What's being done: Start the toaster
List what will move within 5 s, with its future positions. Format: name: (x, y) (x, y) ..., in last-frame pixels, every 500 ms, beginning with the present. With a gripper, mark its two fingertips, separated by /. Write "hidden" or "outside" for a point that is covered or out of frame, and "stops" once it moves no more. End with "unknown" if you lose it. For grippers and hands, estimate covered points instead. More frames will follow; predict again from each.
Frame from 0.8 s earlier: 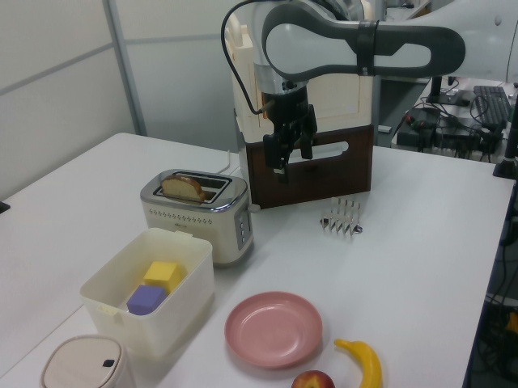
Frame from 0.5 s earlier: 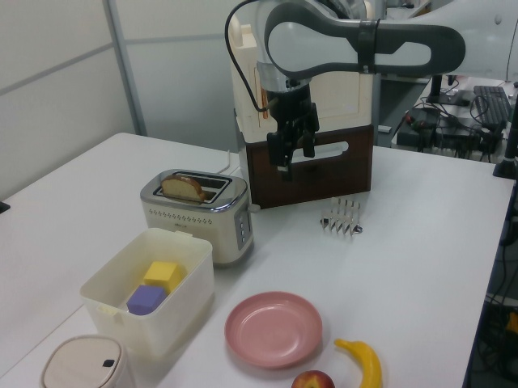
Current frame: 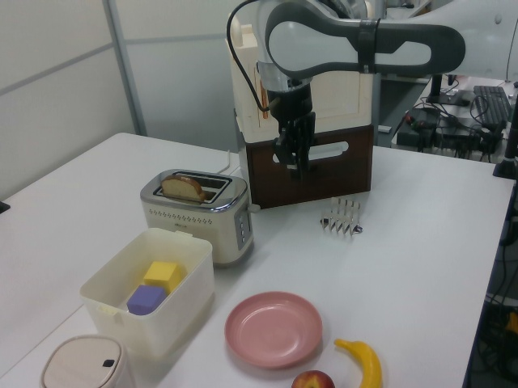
toaster lever: (254, 208) (254, 208) (254, 208) (254, 208) (254, 208) (254, 213) (255, 222) (255, 228) (255, 229) (255, 222) (254, 211)
slice of bread: (183, 191) (183, 191) (183, 191) (183, 191) (183, 191) (183, 195) (185, 201) (186, 206) (186, 206) (185, 201) (183, 193)
gripper: (305, 167)/(296, 177) (297, 174)/(297, 174) (283, 165)/(283, 165) (270, 187)/(270, 187) (261, 201)/(260, 201) (259, 210)/(259, 210) (258, 219)/(258, 219) (259, 226)/(259, 227) (259, 226)/(259, 227) (258, 222)/(258, 222) (262, 198)/(262, 198)

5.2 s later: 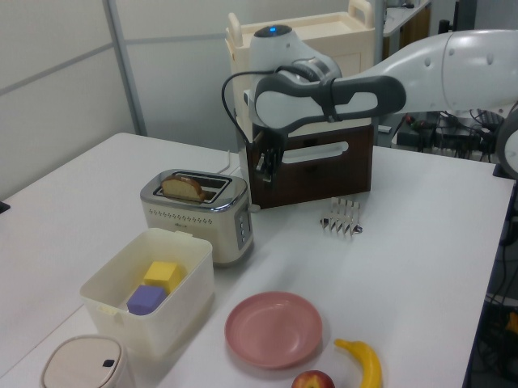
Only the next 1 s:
gripper: (269, 187)/(269, 188) (273, 184)/(273, 184) (291, 178)/(290, 179)

